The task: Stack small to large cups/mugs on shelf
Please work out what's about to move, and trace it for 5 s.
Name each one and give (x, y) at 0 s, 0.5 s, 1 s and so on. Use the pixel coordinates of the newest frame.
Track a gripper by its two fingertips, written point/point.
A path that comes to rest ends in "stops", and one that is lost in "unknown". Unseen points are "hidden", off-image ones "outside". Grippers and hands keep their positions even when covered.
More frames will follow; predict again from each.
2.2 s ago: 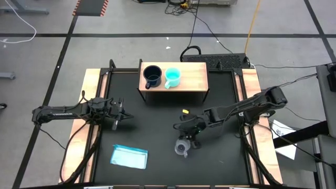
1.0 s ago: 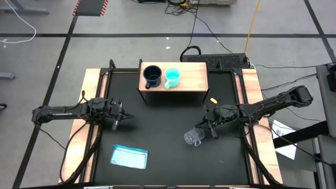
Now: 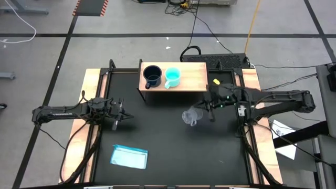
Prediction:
clear plastic cup: (192, 116) (198, 98) (196, 89) (195, 81) (193, 80) stops
right gripper: (191, 106)/(192, 107) (197, 89)/(198, 91) (196, 79)/(197, 81) (194, 72)/(195, 74) (192, 71)/(193, 73) stops

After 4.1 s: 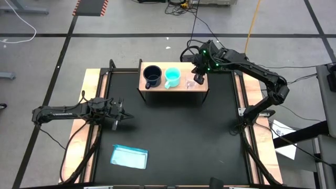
right gripper: (191, 71)/(192, 74) (190, 71)/(191, 73) (190, 70)/(191, 73) (190, 70)/(191, 73) (196, 65)/(196, 69) (212, 71)/(211, 74) (215, 84)/(214, 87) (205, 98)/(205, 100) (202, 104)/(202, 106) (203, 106)/(203, 107) (206, 106)/(206, 107)

